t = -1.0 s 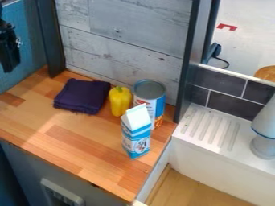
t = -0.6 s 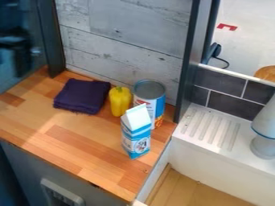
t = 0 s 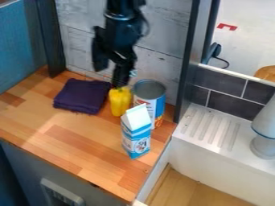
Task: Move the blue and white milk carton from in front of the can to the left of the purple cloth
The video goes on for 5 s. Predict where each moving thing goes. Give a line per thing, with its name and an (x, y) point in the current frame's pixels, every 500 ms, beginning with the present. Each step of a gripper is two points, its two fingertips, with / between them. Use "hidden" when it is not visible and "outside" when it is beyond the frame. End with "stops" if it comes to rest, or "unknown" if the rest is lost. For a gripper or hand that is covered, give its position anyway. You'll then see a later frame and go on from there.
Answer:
blue and white milk carton: (136, 132) (136, 132) (136, 132) (136, 132) (136, 132) (136, 132) (136, 132) (137, 131) (138, 129) (90, 101) (47, 106)
black robot gripper: (119, 87)/(100, 71) (131, 95)/(115, 77) (128, 99)/(114, 80) (131, 105)/(118, 84) (138, 112)/(123, 91) (144, 123)/(128, 103) (147, 128)/(131, 109) (148, 132)/(133, 113) (149, 128)/(133, 109) (98, 97)/(81, 80) (55, 100)/(36, 86)

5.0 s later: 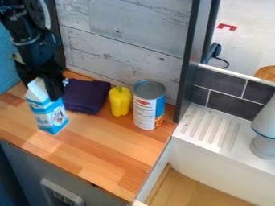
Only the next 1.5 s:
blue and white milk carton: (47, 106) (43, 107) (39, 108) (34, 110)
black robot gripper: (55, 100)/(36, 86) (51, 103)/(33, 89) (46, 105)/(28, 91) (42, 105)/(23, 92)

